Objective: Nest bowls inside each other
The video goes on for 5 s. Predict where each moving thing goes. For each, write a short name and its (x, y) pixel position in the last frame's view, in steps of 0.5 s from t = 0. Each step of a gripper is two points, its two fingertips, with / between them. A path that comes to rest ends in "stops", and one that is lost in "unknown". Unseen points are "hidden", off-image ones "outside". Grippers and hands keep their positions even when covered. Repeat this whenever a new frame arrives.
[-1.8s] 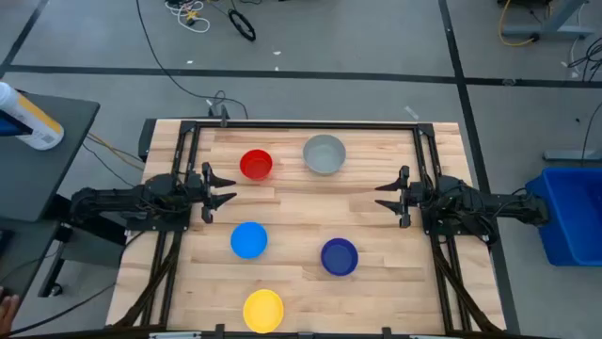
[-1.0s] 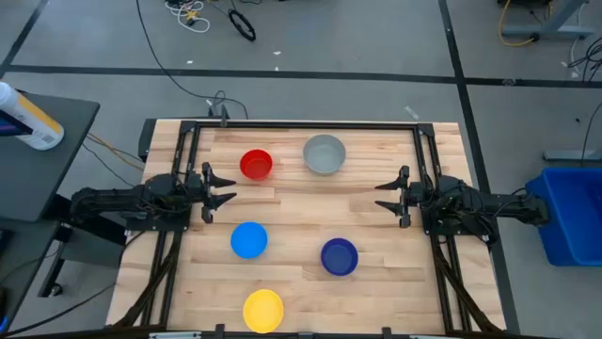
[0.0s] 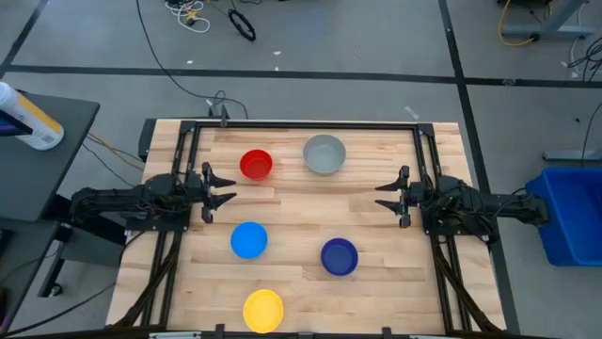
robot's left gripper: (237, 183)/(237, 194) (237, 183)/(237, 194) (237, 183)/(237, 194) (236, 180)/(237, 190) (243, 175)/(246, 184) (248, 173)/(251, 181) stops
robot's right gripper: (375, 200)/(375, 189) (375, 201)/(375, 188) (375, 200)/(375, 187) (375, 187)/(377, 178) (364, 201)/(365, 193) (345, 236)/(344, 225) (342, 242)/(343, 232) (343, 239)/(344, 230) (313, 235)/(313, 224) (273, 243)/(274, 231) (260, 231)/(262, 219)

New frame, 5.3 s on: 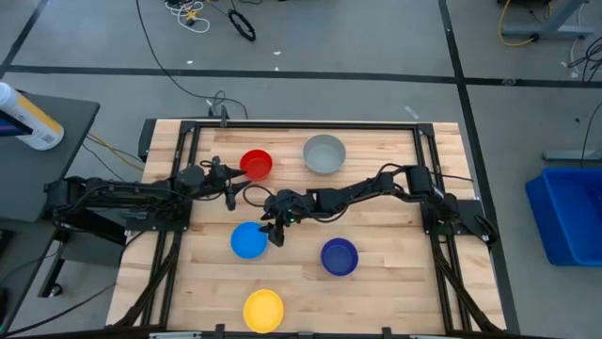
light blue bowl: (248, 240) (248, 240) (248, 239) (251, 242) (259, 225) (288, 187) (320, 159) (327, 152) stops
robot's right gripper: (259, 230)/(262, 219) (260, 232)/(263, 221) (260, 235)/(263, 226) (260, 233)/(260, 233) (259, 206)/(259, 205) (303, 168)/(303, 168) (334, 143)/(334, 143) (343, 143)/(343, 143) (338, 147)/(340, 146) (327, 151)/(336, 144) (311, 179)/(317, 168)

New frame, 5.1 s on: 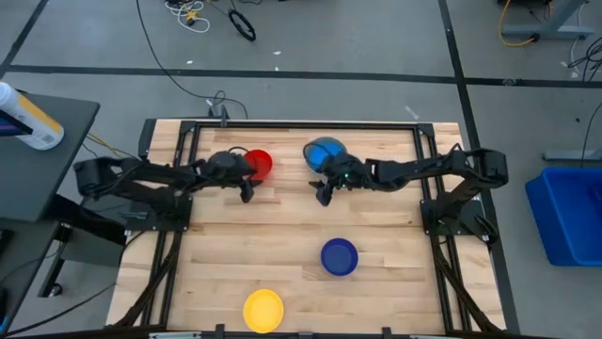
red bowl: (256, 165) (255, 165) (257, 166) (267, 169) (295, 164) (316, 157) (324, 151) (322, 155) (320, 157) stops
robot's left gripper: (258, 172)/(263, 181) (255, 171)/(261, 181) (262, 175)/(265, 180) (276, 182)/(276, 182) (297, 179)/(297, 179) (326, 171)/(326, 171) (327, 165)/(327, 165) (326, 167)/(326, 167) (321, 170)/(321, 172) (321, 160)/(323, 175) (326, 168)/(326, 184)
robot's right gripper: (310, 182)/(317, 171) (310, 197)/(316, 185) (311, 220)/(315, 208) (318, 232)/(322, 224) (352, 249)/(357, 240) (355, 249)/(359, 241) (356, 251)/(360, 243) stops

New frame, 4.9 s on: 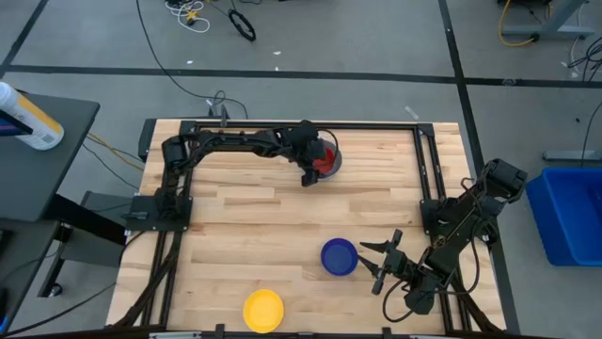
dark blue bowl: (339, 257) (339, 257) (339, 257) (335, 252) (332, 248) (328, 243) (316, 185) (319, 179) (322, 173) (325, 167) (325, 167)
robot's left gripper: (324, 161)/(325, 178) (325, 194)/(322, 213) (297, 180)/(295, 203) (261, 183)/(263, 204) (257, 190)/(259, 210) (255, 191)/(257, 210) (254, 191)/(257, 210) (254, 191)/(257, 210) (254, 191)/(257, 210) (254, 191)/(257, 210) (256, 206)/(255, 225)
robot's right gripper: (355, 254)/(360, 243) (353, 261)/(357, 249) (345, 251)/(350, 240) (346, 244)/(351, 235) (345, 247)/(346, 245) (336, 226)/(336, 226) (329, 172)/(329, 172) (331, 145)/(331, 145) (336, 150)/(336, 150) (333, 154)/(337, 150) (319, 156)/(327, 148)

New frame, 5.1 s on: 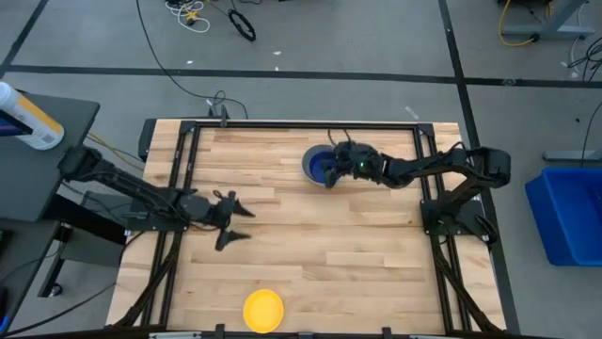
yellow bowl: (263, 311) (263, 311) (263, 311) (263, 311) (263, 311) (262, 308) (277, 275) (298, 218) (309, 186) (317, 175) (325, 164)
robot's left gripper: (255, 217)/(252, 236) (258, 258)/(252, 279) (267, 271)/(261, 292) (267, 278)/(263, 298) (269, 283)/(266, 300) (269, 288)/(269, 292) (286, 262)/(286, 262) (300, 197)/(300, 197) (328, 153)/(328, 153) (325, 147)/(325, 147) (324, 145)/(324, 145)
robot's right gripper: (315, 163)/(323, 154) (311, 220)/(316, 207) (324, 271)/(326, 257) (326, 277)/(327, 265) (327, 287)/(327, 273) (327, 288)/(327, 272) (327, 289)/(327, 271) (328, 289)/(328, 270) (329, 288)/(329, 270) (330, 291)/(329, 275) (330, 290)/(329, 276)

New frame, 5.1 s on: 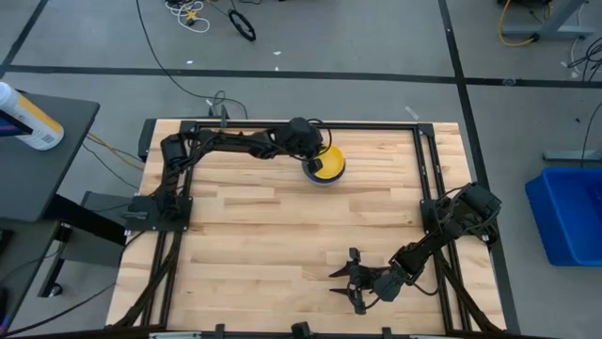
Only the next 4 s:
robot's left gripper: (324, 147)/(324, 147) (320, 152)/(320, 152) (318, 157)/(318, 157) (318, 156)/(321, 167) (322, 147)/(324, 162) (293, 167)/(286, 187) (258, 178)/(254, 198) (250, 199)/(245, 218) (249, 203)/(247, 222)
robot's right gripper: (330, 290)/(329, 277) (330, 291)/(329, 277) (330, 292)/(329, 276) (330, 292)/(329, 275) (330, 293)/(329, 274) (340, 307)/(334, 289) (402, 280)/(392, 265) (405, 291)/(394, 279) (452, 289)/(439, 273)

